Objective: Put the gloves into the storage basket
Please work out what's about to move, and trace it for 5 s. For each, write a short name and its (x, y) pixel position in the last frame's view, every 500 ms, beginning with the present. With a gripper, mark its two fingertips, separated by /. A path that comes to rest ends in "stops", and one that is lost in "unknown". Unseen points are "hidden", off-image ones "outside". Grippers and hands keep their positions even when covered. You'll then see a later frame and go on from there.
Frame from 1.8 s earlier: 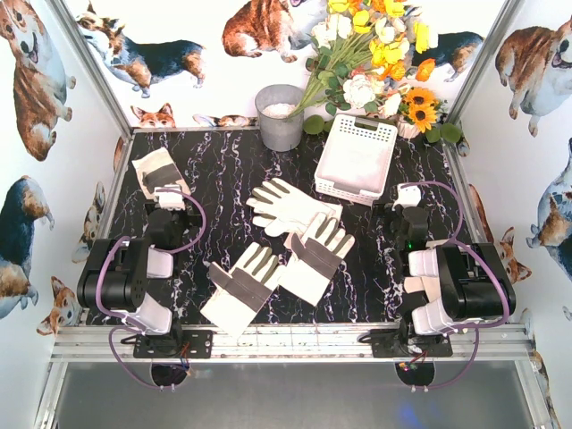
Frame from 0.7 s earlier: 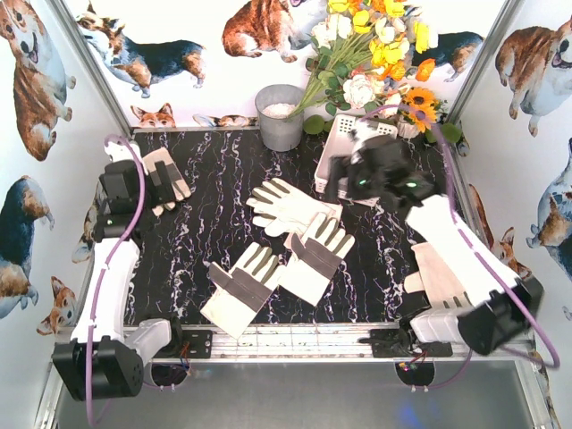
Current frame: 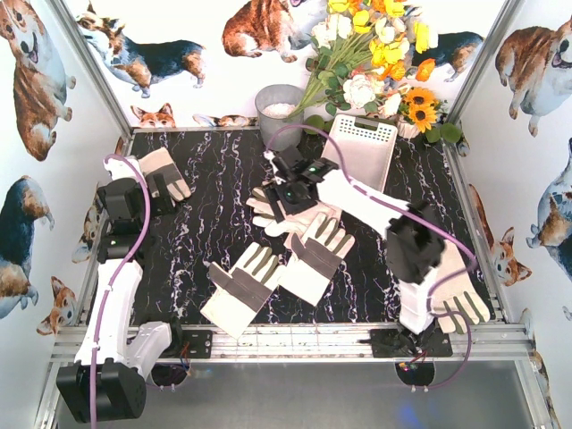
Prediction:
cream work glove with grey band: (293, 207) (295, 210) (318, 226) (341, 227) (327, 204) (309, 179) (294, 172) (292, 193) (300, 203) (297, 208) (292, 216)
cream work glove with olive finger sides: (296, 219) (298, 221) (319, 233) (346, 243) stops
cream work glove with grey band: (316, 258) (317, 258) (335, 273) (345, 284) stops
robot's left gripper: (128, 203)/(162, 194) (119, 207)/(153, 196) (119, 208)/(153, 198) (122, 208)/(156, 199) (142, 207)/(175, 203) (179, 197)/(206, 197) (236, 189)/(254, 194) (282, 190)/(291, 199) (299, 182)/(301, 200) (290, 181)/(294, 200) (281, 173)/(292, 178)
robot's right gripper: (278, 221)/(297, 212) (279, 218)/(288, 213) (314, 233)/(314, 233) (342, 230)/(342, 230) (342, 204)/(342, 204) (314, 176)/(314, 176) (301, 167)/(301, 167) (301, 193)/(301, 193) (305, 203)/(305, 203) (302, 204)/(302, 204) (297, 214)/(297, 214)

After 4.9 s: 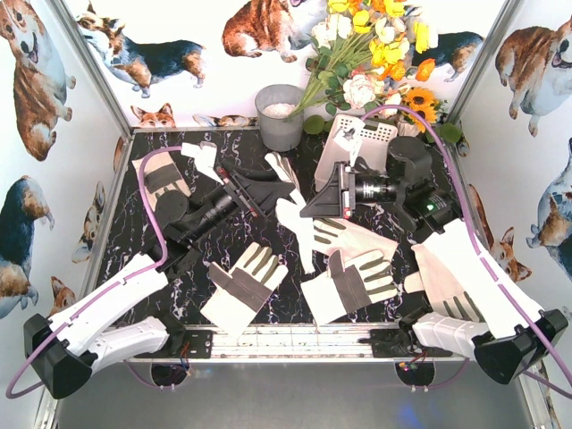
cream work glove with grey band: (295, 214) (287, 219) (274, 220) (259, 219) (254, 218) (253, 219) (263, 220) (273, 221) (284, 216) (253, 207) (240, 202)
robot's left gripper: (280, 174)/(292, 182) (286, 178)/(286, 178) (269, 181)/(269, 181) (249, 180)/(249, 180) (242, 182)/(242, 182) (242, 184)/(242, 184) (240, 186)/(240, 186) (235, 187)/(244, 171) (180, 174)/(204, 156) (155, 188)/(187, 180) (151, 187)/(184, 180)
robot's right gripper: (300, 212)/(300, 212) (296, 223)/(296, 223) (293, 221)/(310, 211) (280, 245)/(306, 222) (272, 247)/(298, 223) (259, 235)/(284, 213) (264, 220)/(273, 213) (277, 227)/(278, 227) (298, 216)/(299, 216) (248, 199)/(249, 200) (244, 208)/(245, 208)

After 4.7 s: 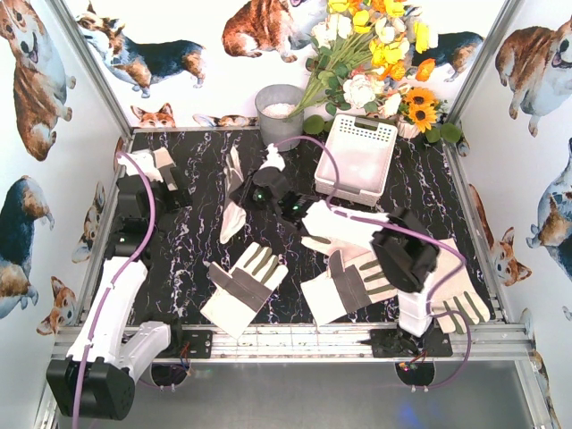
cream work glove with grey band: (234, 198) (243, 205) (248, 207) (252, 207) (254, 206) (256, 205) (257, 205) (258, 203) (258, 204) (258, 206) (267, 208)
robot's left gripper: (153, 191)/(185, 184) (151, 186)/(184, 179) (152, 187)/(184, 180) (152, 187)/(184, 180) (167, 188)/(196, 184) (211, 203)/(231, 199) (242, 213)/(249, 210) (249, 216)/(253, 215) (249, 217)/(253, 215) (246, 220)/(250, 219) (254, 223)/(258, 222)
robot's right gripper: (233, 194)/(234, 194) (250, 207)/(251, 207) (256, 207)/(260, 207) (261, 209)/(275, 211) (266, 203)/(282, 206) (269, 197)/(283, 200) (281, 201)/(289, 203) (270, 196)/(281, 199) (267, 191)/(279, 194) (285, 197)/(285, 197) (299, 204)/(300, 204)

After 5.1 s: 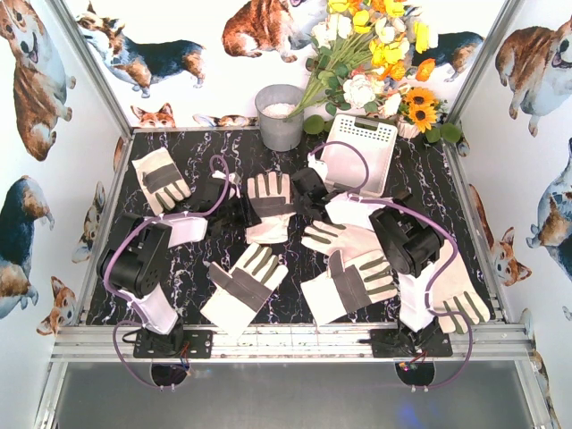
cream work glove with grey band: (348, 286) (348, 286) (348, 286) (348, 286) (337, 274) (309, 253) (277, 228) (279, 234) (286, 238) (291, 244) (296, 254)
robot's left gripper: (253, 223)/(260, 221) (246, 208)/(267, 204) (294, 232)/(317, 233) (325, 249)/(347, 252) (339, 262)/(339, 262) (311, 231)/(311, 231) (281, 208)/(281, 208) (285, 214)/(285, 214) (298, 219)/(298, 219) (306, 229)/(306, 229) (313, 242)/(315, 243)
robot's right gripper: (298, 204)/(301, 204) (290, 186)/(309, 188) (334, 198)/(355, 201) (364, 208)/(388, 212) (364, 218)/(389, 221) (346, 217)/(375, 216) (323, 215)/(342, 220) (297, 210)/(309, 227) (294, 206)/(302, 221) (294, 218)/(305, 232) (302, 242)/(302, 243)

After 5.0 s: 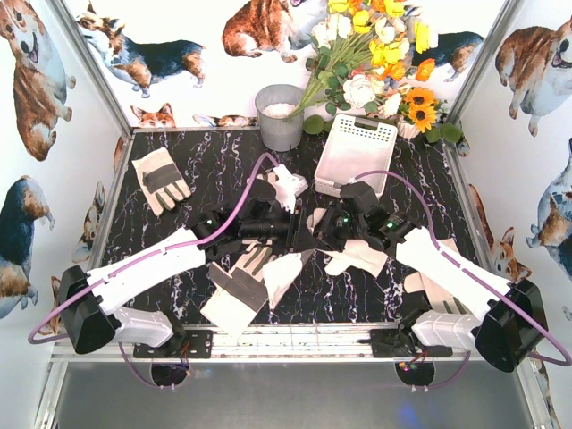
cream work glove with grey band: (296, 255) (316, 235) (313, 222) (306, 215) (297, 222) (284, 220) (282, 208) (280, 196) (280, 190) (284, 190) (285, 190)
robot's left gripper: (312, 240)/(317, 243) (284, 211)/(307, 218) (273, 205)/(290, 203) (285, 202)/(292, 207) (287, 204)/(286, 210) (274, 199)/(274, 199) (278, 199)/(278, 199) (269, 177)/(269, 177) (269, 172)/(269, 172) (265, 170)/(265, 170) (261, 170)/(261, 170)
robot's right gripper: (303, 243)/(303, 243) (320, 222)/(320, 223) (314, 209)/(314, 209) (306, 200)/(306, 200) (299, 209)/(298, 209) (300, 219)/(300, 213) (304, 218)/(311, 212) (297, 217)/(297, 218) (293, 210)/(284, 205) (302, 207)/(293, 200) (305, 201)/(303, 197)

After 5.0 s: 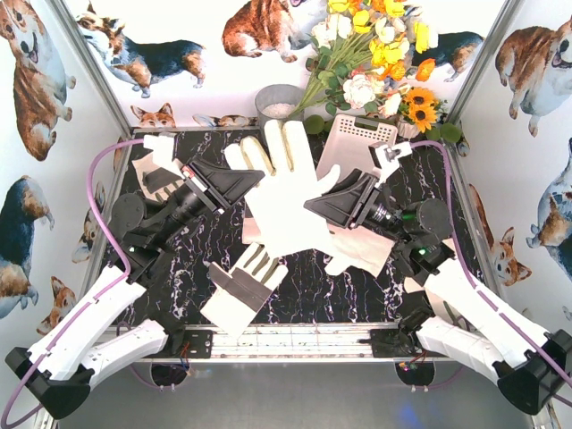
cream work glove with grey band: (285, 189) (288, 194) (281, 202) (264, 207) (265, 208) (265, 201) (265, 205) stops
robot's left gripper: (262, 170)/(262, 170) (264, 173)/(264, 173) (265, 178)/(265, 178) (251, 185)/(251, 185) (257, 188)/(257, 188) (257, 179)/(257, 179) (258, 187)/(258, 187) (240, 181)/(249, 180) (257, 187)/(261, 187) (263, 205)/(264, 204) (258, 202)/(263, 200)
robot's right gripper: (306, 201)/(304, 197) (311, 192)/(311, 192) (302, 201)/(302, 201) (281, 208)/(281, 208) (282, 208)/(282, 208) (281, 199)/(282, 199) (283, 206)/(283, 206) (285, 211)/(286, 211) (283, 211)/(284, 211) (285, 209)/(299, 209) (302, 198)/(321, 201)

